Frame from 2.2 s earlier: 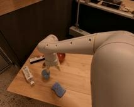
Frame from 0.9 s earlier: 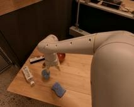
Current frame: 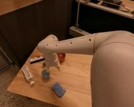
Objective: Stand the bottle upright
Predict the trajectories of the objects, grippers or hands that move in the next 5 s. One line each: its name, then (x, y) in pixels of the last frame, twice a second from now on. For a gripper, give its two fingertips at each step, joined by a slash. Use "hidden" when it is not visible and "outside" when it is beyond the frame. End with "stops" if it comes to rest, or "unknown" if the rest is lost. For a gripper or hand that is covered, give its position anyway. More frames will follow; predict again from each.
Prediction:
robot's right gripper: (46, 70)/(60, 69) (42, 71)/(55, 68) (31, 76)/(45, 70) (27, 80)/(41, 74) (28, 83)/(41, 76) (28, 86)/(40, 79) (26, 88)/(38, 80) (25, 86)/(37, 79) (24, 84)/(36, 77) (24, 85)/(36, 78) (25, 87)/(37, 80)

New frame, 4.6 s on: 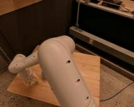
robot's right gripper: (25, 85)/(37, 78) (25, 87)/(37, 80) (25, 87)/(37, 80) (25, 88)/(36, 80) (25, 88)/(35, 80) (25, 88)/(35, 81) (25, 87)/(36, 80) (25, 87)/(36, 80) (25, 87)/(36, 80) (27, 86)/(34, 81) (28, 86)/(34, 81)

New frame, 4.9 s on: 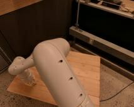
white plastic bottle: (29, 76) (29, 76) (28, 76) (28, 75) (28, 75) (27, 73) (26, 72) (26, 71) (24, 70) (22, 70) hidden
robot's right gripper: (28, 86)/(34, 81) (28, 85)/(35, 81) (28, 85)/(35, 81) (27, 85)/(34, 80) (26, 84)/(34, 79) (27, 82)/(34, 77) (27, 80)/(34, 74) (25, 78)/(32, 72) (24, 75)/(31, 70) (22, 74)/(29, 68) (21, 73)/(28, 67)

